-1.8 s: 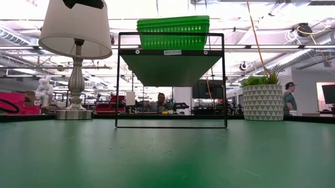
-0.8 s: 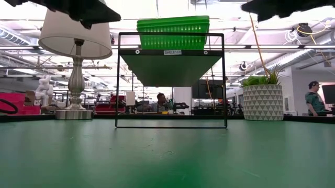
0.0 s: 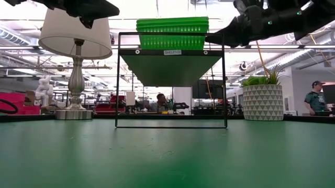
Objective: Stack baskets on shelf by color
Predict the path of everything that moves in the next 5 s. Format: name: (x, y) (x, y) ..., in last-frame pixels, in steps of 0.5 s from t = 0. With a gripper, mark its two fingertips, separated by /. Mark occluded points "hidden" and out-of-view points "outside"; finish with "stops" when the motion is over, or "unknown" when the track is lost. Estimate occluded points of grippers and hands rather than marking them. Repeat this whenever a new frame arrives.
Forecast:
robot's left gripper: (120, 14)/(120, 13) (117, 10)/(116, 8) (102, 1)/outside (90, 22)/(89, 21) (82, 29)/(80, 29) (81, 34)/(80, 33) (83, 33)/(82, 33) (83, 33)/(82, 33) (83, 33)/(82, 32) (80, 29)/(79, 28) (73, 30)/(72, 29)
robot's right gripper: (206, 38)/(206, 38) (206, 33)/(206, 33) (230, 25)/(230, 25) (242, 42)/(242, 42) (244, 43)/(244, 43) (248, 54)/(248, 54) (253, 51)/(253, 51) (260, 46)/(260, 46) (263, 41)/(263, 41) (264, 44)/(264, 44) (264, 44)/(264, 44)

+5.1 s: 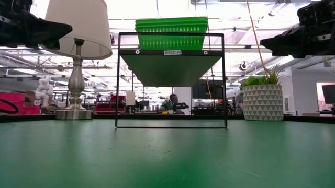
robot's left gripper: (71, 31)/(70, 30) (72, 38)/(70, 38) (76, 43)/(75, 43) (79, 48)/(78, 48) stops

